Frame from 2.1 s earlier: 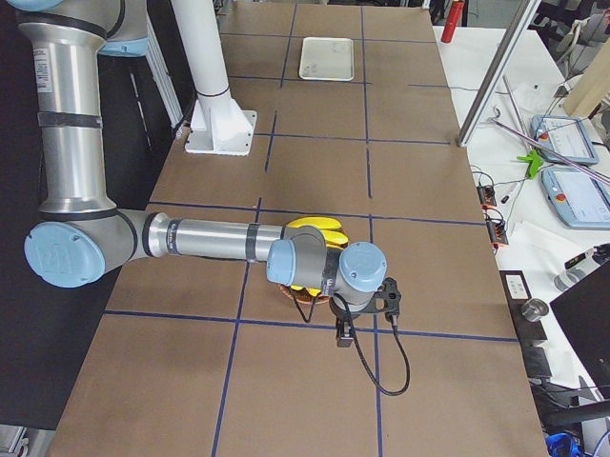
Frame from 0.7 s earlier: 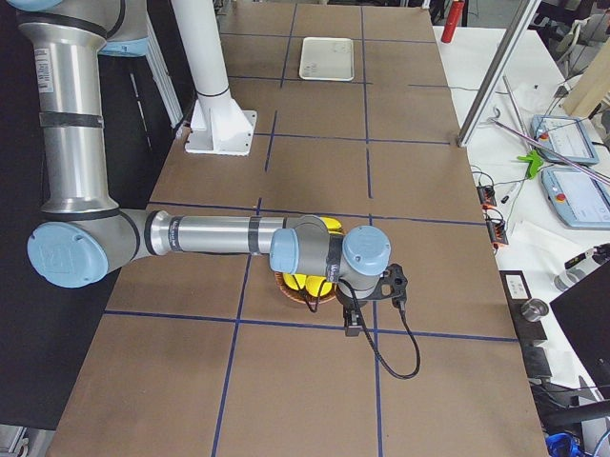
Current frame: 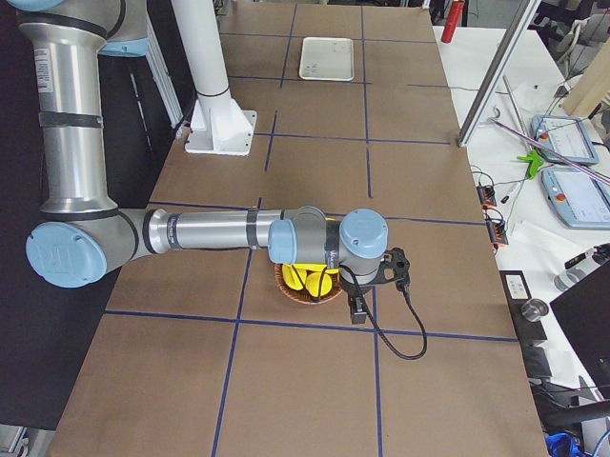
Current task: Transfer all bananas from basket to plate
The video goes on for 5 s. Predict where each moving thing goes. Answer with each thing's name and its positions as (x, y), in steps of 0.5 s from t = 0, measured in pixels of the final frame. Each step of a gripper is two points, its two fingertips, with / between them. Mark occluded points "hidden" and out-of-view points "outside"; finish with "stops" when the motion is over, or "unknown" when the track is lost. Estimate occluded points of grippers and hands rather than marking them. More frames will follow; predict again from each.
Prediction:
yellow banana: (313, 226) (313, 226) (313, 226) (313, 226) (313, 226) (313, 226) (313, 226) (317, 214) (323, 200) (329, 186) (340, 143)
robot's left gripper: outside outside outside outside outside outside outside outside outside outside (354, 9)/(355, 16)
robot's right gripper: (350, 280)/(355, 315) (353, 251)/(358, 283) (330, 204)/(331, 232) (304, 199)/(305, 224) (297, 206)/(299, 229) (296, 210)/(299, 233) (297, 213)/(300, 234) (299, 221)/(300, 229) (304, 209)/(305, 218) (311, 183)/(311, 193) (330, 134)/(329, 143)

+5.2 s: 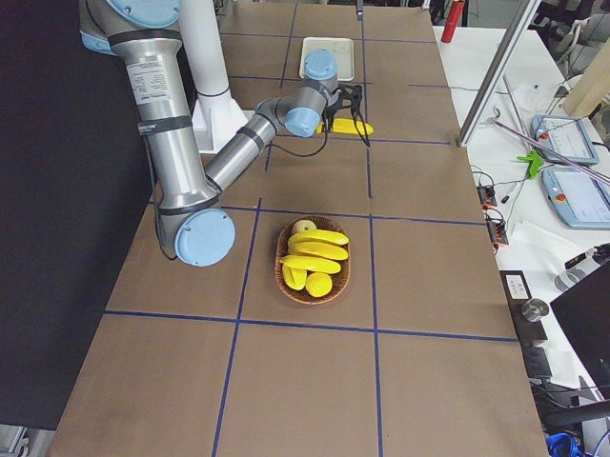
yellow banana: (344, 127) (333, 102) (324, 83) (318, 78) (318, 77) (318, 76) (317, 75) (317, 75) (327, 68) (340, 59) (338, 48)
robot's left gripper: (357, 17)/(358, 23) (361, 40)/(367, 39) (352, 57)/(361, 52) (340, 71)/(350, 66) (331, 80)/(339, 74) (320, 81)/(327, 76) (319, 83)/(323, 81) (320, 82)/(323, 81) (334, 80)/(337, 79) (345, 65)/(347, 66) (336, 44)/(338, 46)
robot's right gripper: (331, 119)/(330, 128) (323, 91)/(322, 100) (307, 79)/(307, 88) (302, 74)/(302, 83) (302, 72)/(302, 81) (302, 72)/(302, 81) (302, 72)/(302, 81) (300, 67)/(299, 84) (302, 59)/(301, 84) (314, 76)/(310, 99) (323, 102)/(319, 123)

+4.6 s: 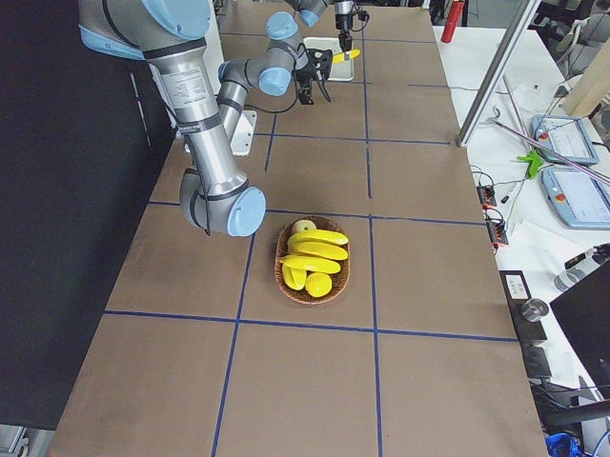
yellow banana: (342, 57) (336, 46) (333, 39) (333, 42) stops
robot's left gripper: (343, 60)/(345, 61) (336, 42)/(337, 45) (336, 41)/(337, 44) (335, 38)/(338, 44) (335, 35)/(338, 41) (337, 37)/(341, 42) (337, 41)/(342, 45) (337, 42)/(342, 47) stops
robot's right gripper: (316, 82)/(312, 104) (324, 107)/(320, 127) (325, 114)/(322, 134) (326, 117)/(324, 137) (328, 147)/(328, 167) (316, 184)/(319, 206) (304, 204)/(305, 229) (303, 225)/(300, 253) (303, 238)/(299, 266) (300, 241)/(296, 268) (298, 246)/(294, 270)

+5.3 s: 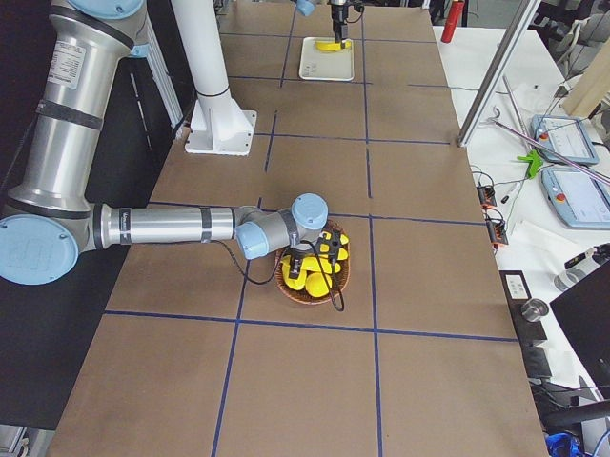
yellow banana: (311, 264) (312, 264) (314, 264) (321, 246) (335, 210) (349, 174) (351, 138) (341, 109) (333, 97) (329, 92) (328, 90)
robot's left gripper: (336, 45)/(341, 50) (337, 46)/(342, 50) (337, 46)/(342, 50) (337, 46)/(342, 51) (337, 46)/(342, 51) (339, 49)/(344, 53) (341, 58)/(349, 60) (341, 61)/(353, 59) (336, 70)/(351, 66) (335, 86)/(351, 82) (330, 94)/(346, 91)
robot's right gripper: (297, 250)/(293, 273) (296, 252)/(292, 273) (295, 257)/(293, 268) (301, 255)/(299, 266) (305, 232)/(303, 243) (331, 183)/(331, 193) (334, 130)/(332, 139) (318, 101)/(317, 111) (310, 92)/(309, 101) (308, 87)/(308, 97) (308, 86)/(308, 95)

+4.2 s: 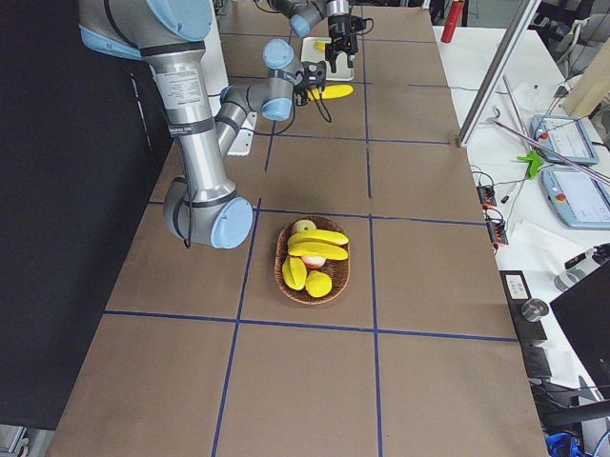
yellow banana: (330, 92) (329, 91) (328, 90) (327, 89) (327, 77) (328, 64) (329, 51) stops
robot's left gripper: (334, 76)/(350, 71) (335, 89)/(351, 85) (328, 96)/(343, 93) (332, 97)/(338, 96) (337, 94)/(344, 93) (346, 77)/(351, 78) (335, 56)/(337, 58) (331, 53)/(332, 55) (332, 53)/(334, 56) (333, 50)/(335, 55) (333, 47)/(335, 55)
robot's right gripper: (309, 90)/(308, 99) (308, 87)/(308, 96) (309, 86)/(308, 95) (309, 86)/(308, 96) (307, 75)/(306, 100) (312, 77)/(310, 102) (323, 94)/(319, 118) (328, 106)/(325, 128) (328, 106)/(326, 128) (328, 106)/(326, 128) (328, 112)/(326, 134)

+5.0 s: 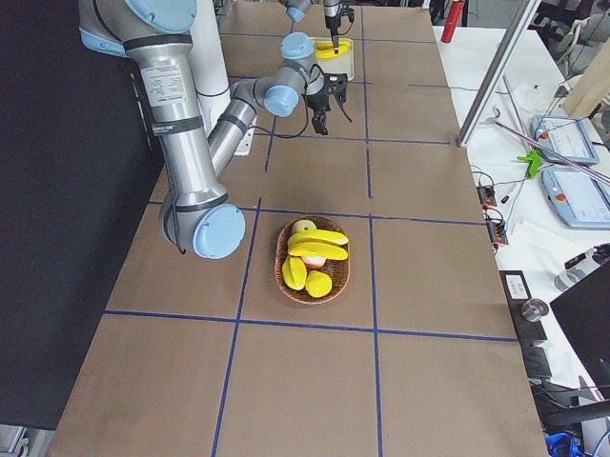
robot's left gripper: (333, 47)/(335, 55) (337, 52)/(342, 58) (336, 66)/(343, 71) (332, 74)/(339, 80) stops
robot's right gripper: (328, 113)/(326, 135) (321, 147)/(321, 168) (316, 189)/(318, 215) (313, 228)/(315, 256) (310, 237)/(311, 264) (305, 236)/(306, 261) (301, 236)/(302, 258) (299, 239)/(300, 260) (298, 242)/(298, 263) (299, 246)/(299, 260) (305, 249)/(304, 260)

